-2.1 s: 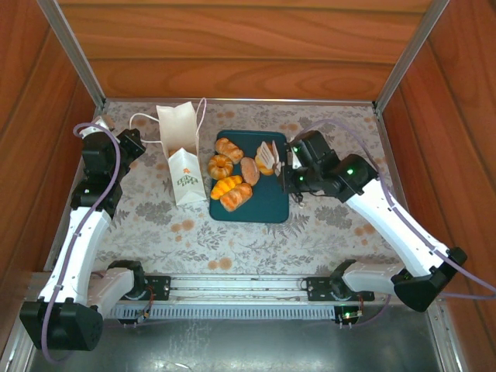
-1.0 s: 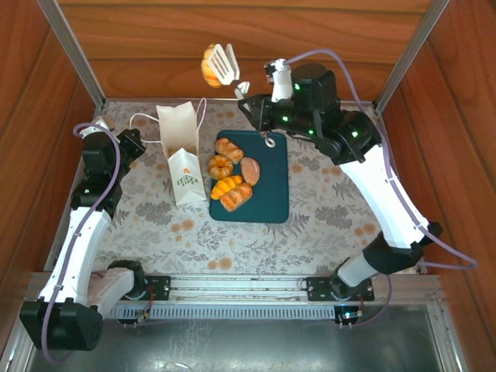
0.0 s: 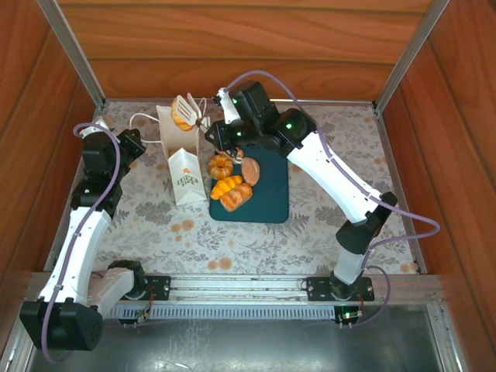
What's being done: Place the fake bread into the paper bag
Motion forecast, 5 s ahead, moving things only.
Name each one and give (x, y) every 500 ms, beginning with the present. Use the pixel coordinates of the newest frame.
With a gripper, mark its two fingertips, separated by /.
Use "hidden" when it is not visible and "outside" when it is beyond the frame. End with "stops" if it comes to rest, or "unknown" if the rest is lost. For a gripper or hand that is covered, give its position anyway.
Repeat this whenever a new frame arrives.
round golden bun: (184, 115) (184, 121) (184, 126) hidden hidden hidden hidden hidden hidden hidden hidden
oval sugared bread: (250, 170) (250, 170) (250, 170) (250, 170) (250, 170) (250, 170) (250, 170) (250, 170) (250, 170) (250, 170) (257, 153)
robot's right gripper: (206, 137)/(213, 136) (206, 142)/(213, 140) (203, 144)/(215, 141) (203, 141)/(214, 138) (232, 118)/(243, 115) (268, 158)/(279, 158) (262, 175)/(276, 175) (257, 182)/(272, 181) (259, 186)/(268, 185) (260, 185)/(268, 184) (266, 174)/(274, 174)

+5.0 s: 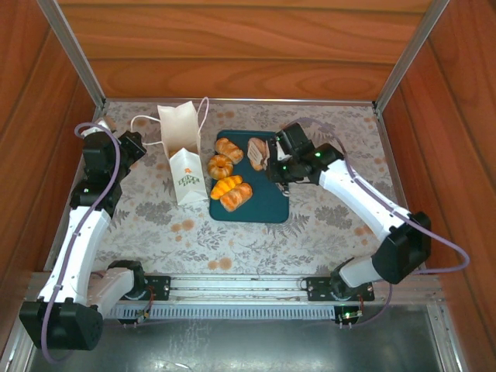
oval sugared bread: (257, 153) (226, 117) (184, 93) (173, 114) (175, 125) (179, 134) (179, 144) (178, 155) (177, 159) stops
robot's right gripper: (266, 174)/(274, 174) (247, 151)/(255, 150) (215, 135)/(223, 132) (196, 145)/(203, 142) (196, 150)/(205, 146) (196, 158)/(209, 152) (195, 157)/(209, 150) (202, 136)/(216, 132) (247, 118)/(262, 117) (257, 165)/(272, 166) (257, 187)/(271, 188)

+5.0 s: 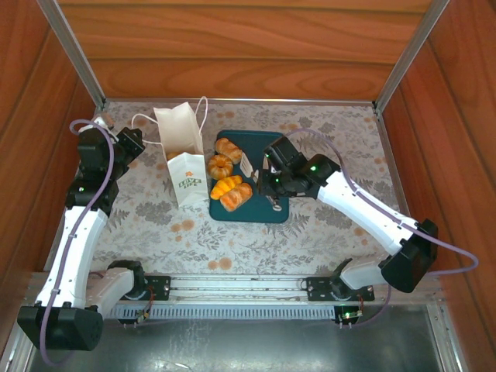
rectangular pastry roll: (236, 197) (236, 197) (236, 197) (236, 197) (236, 197) (247, 189) (250, 148) (233, 103) (197, 85) (178, 104) (179, 124)
robot's right gripper: (257, 186)/(271, 188) (250, 198)/(265, 201) (243, 203)/(259, 206) (239, 205)/(254, 209) (242, 208)/(251, 210) (254, 202)/(262, 205) (261, 178)/(269, 180) (255, 133)/(264, 134) (220, 113)/(229, 112) (199, 135)/(208, 132) (201, 148)/(210, 144)

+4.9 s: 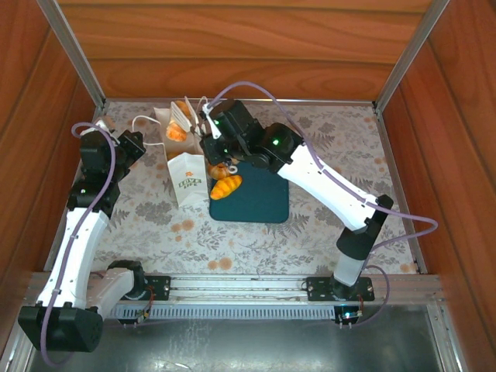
rectangular pastry roll: (179, 121) (180, 139) (180, 150) stops
robot's right gripper: (202, 145)/(211, 141) (201, 159)/(213, 152) (201, 161)/(216, 152) (205, 151)/(220, 142) (242, 135)/(260, 130) (261, 164)/(278, 163) (250, 194)/(265, 194) (239, 198)/(255, 199) (231, 202)/(247, 203) (228, 203)/(243, 205) (231, 204)/(241, 205)

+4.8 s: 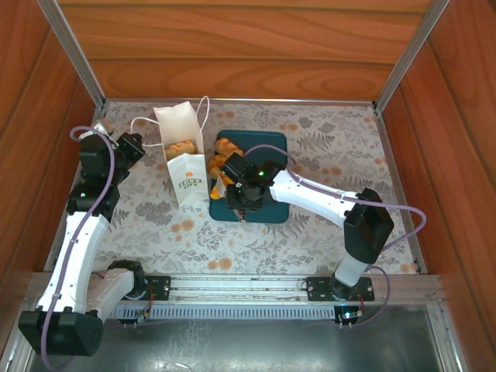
yellow striped croissant: (224, 186) (237, 184) (250, 181) (241, 140) (229, 90) (193, 95) (184, 121) (192, 151) stops
robot's right gripper: (229, 204)/(241, 205) (242, 204)/(250, 206) (255, 202)/(263, 204) (253, 182)/(261, 183) (246, 137)/(254, 137) (214, 137)/(222, 137) (206, 153)/(215, 152) (203, 157)/(215, 156) (215, 143)/(226, 141) (258, 133)/(269, 134) (254, 166)/(265, 168)

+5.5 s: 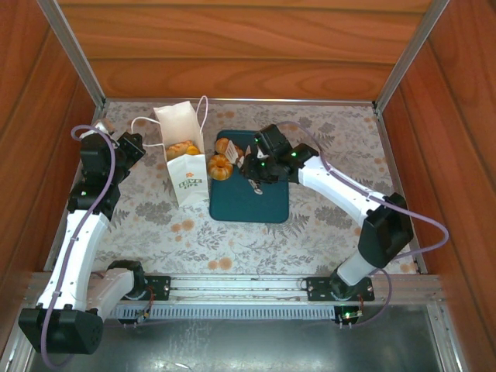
ring-shaped bread: (220, 167) (220, 167) (221, 167) (225, 167) (233, 152) (237, 118) (210, 92) (183, 98) (177, 117) (181, 137) (184, 152)
robot's right gripper: (240, 172)/(252, 175) (234, 180)/(244, 183) (235, 181)/(241, 183) (241, 181)/(246, 183) (253, 177)/(258, 179) (262, 151)/(267, 153) (250, 125)/(255, 126) (215, 137)/(221, 136) (215, 147)/(221, 146) (212, 160)/(222, 158) (211, 154)/(221, 152)

